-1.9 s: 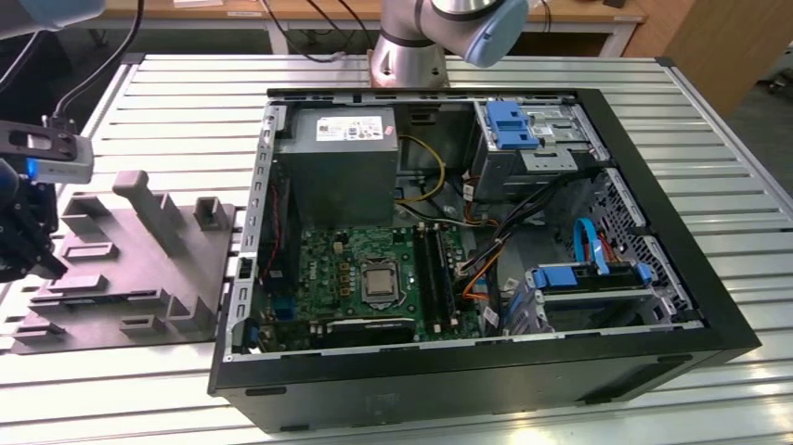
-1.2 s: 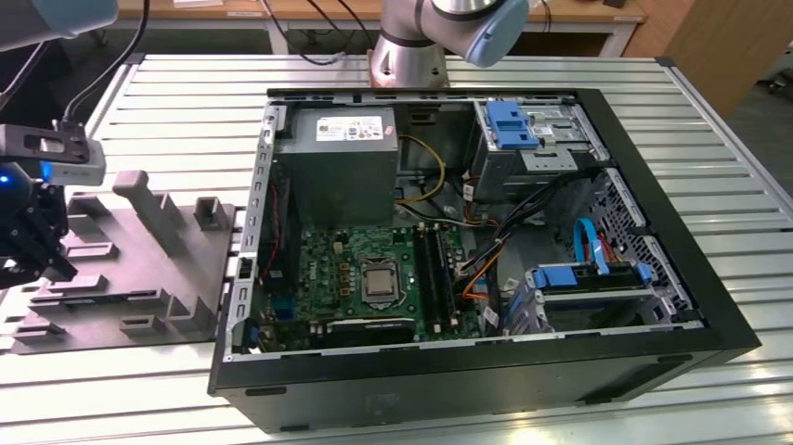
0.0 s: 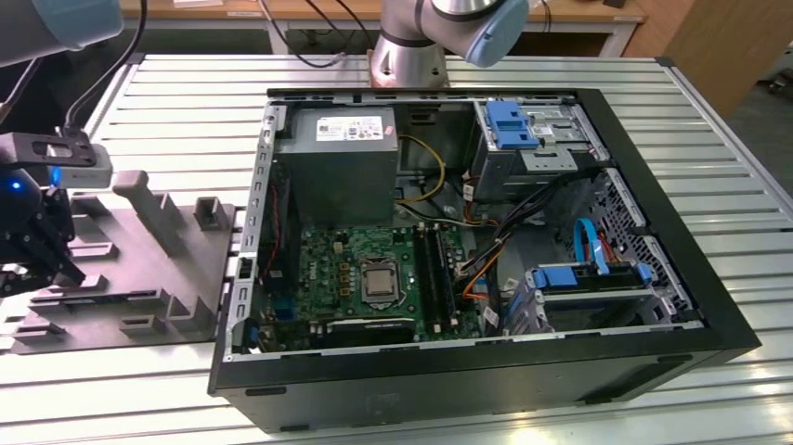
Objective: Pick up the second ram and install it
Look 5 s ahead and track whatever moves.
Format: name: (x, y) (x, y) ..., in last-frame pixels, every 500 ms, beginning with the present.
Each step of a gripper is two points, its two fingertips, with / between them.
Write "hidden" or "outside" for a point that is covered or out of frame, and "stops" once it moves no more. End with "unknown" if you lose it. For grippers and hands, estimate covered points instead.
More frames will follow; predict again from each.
gripper: (85, 295)/(85, 295) (89, 297)/(88, 298) (91, 299)/(91, 299) (94, 301)/(94, 301) (96, 303)/(95, 303) (98, 305)/(98, 305) (98, 305)/(98, 305) (99, 303)/(98, 306) (101, 296)/(95, 314) stops

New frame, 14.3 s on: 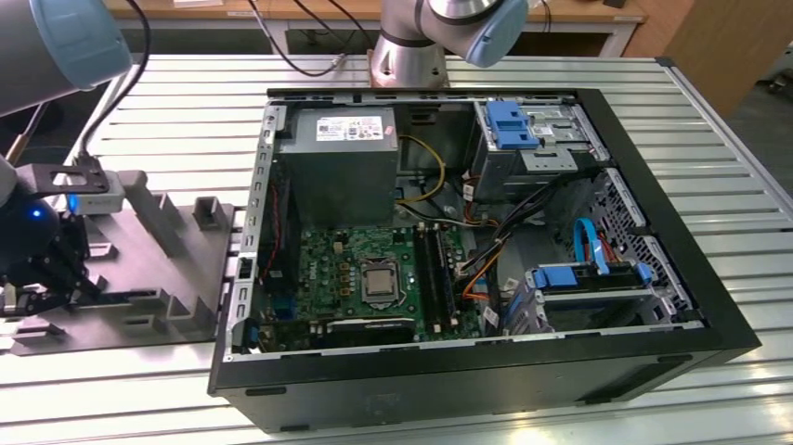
RAM stick: (95, 298) (92, 295) (90, 292) (87, 289) (82, 284) (76, 278) (68, 271) (60, 263) (51, 254) (41, 245) (32, 235)
gripper: (101, 308)/(101, 309) (100, 306)/(99, 307) (97, 304)/(97, 305) (93, 300)/(92, 302) (86, 295)/(86, 297) (79, 289)/(78, 291) (70, 283)/(69, 284) (60, 275)/(60, 277) (50, 267)/(49, 269) (37, 257)/(36, 259) (25, 248)/(24, 250)

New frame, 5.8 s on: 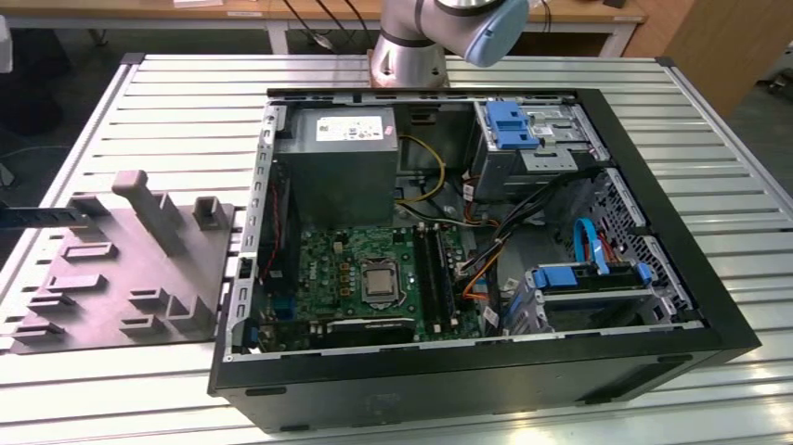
RAM stick: (16, 219) (5, 208) (1, 194) (0, 183) (0, 173) (0, 173) (0, 173) (5, 173) (12, 172) (20, 171) (28, 171)
gripper: (7, 233)/(6, 235) outside outside outside outside outside outside outside outside outside (14, 188)/(13, 190)

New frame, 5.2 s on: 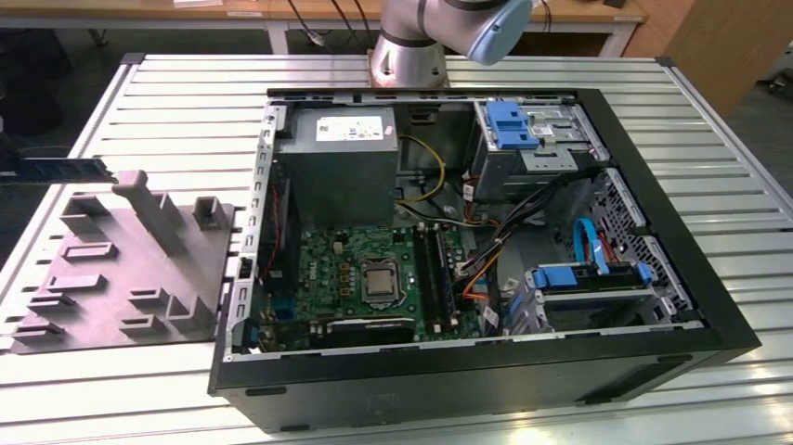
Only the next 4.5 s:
RAM stick: (31, 171) (49, 170) (66, 169) (83, 169) (99, 169) (116, 168) (132, 167) (148, 167) (166, 166) (176, 166)
gripper: (21, 188)/(20, 189) (40, 187)/(39, 188) (59, 186)/(58, 187) (78, 185)/(77, 186) (96, 184)/(95, 186) (115, 183)/(114, 185) (134, 182)/(133, 184) (151, 181)/(151, 183) (168, 180)/(167, 182) (183, 180)/(183, 181)

